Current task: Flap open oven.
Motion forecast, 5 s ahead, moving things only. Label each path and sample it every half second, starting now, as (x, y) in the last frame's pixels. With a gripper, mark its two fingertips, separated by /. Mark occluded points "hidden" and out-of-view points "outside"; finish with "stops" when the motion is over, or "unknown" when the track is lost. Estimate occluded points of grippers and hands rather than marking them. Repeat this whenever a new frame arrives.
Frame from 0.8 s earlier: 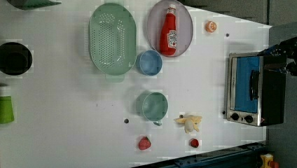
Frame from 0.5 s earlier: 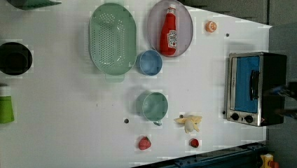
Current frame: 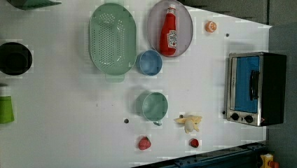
blue oven door with black handle: (246, 84) (246, 84) (246, 84) (246, 84) (246, 84) (246, 84) (246, 84) (246, 84) (244, 84) (236, 84) (227, 84)
black robot gripper: outside (275, 100)/(277, 103) (279, 93)/(281, 95) (284, 91)/(286, 92) (272, 87)/(274, 88) (261, 85)/(263, 87) (255, 86)/(258, 88) (253, 86)/(256, 87) (246, 84)/(249, 86) (228, 84)/(232, 85) (210, 85)/(213, 86)

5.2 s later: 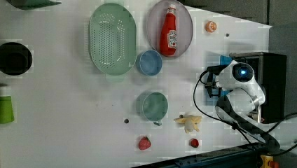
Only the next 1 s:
black robot gripper: (207, 85)/(211, 86) (206, 83)/(209, 85) (207, 76)/(209, 78)

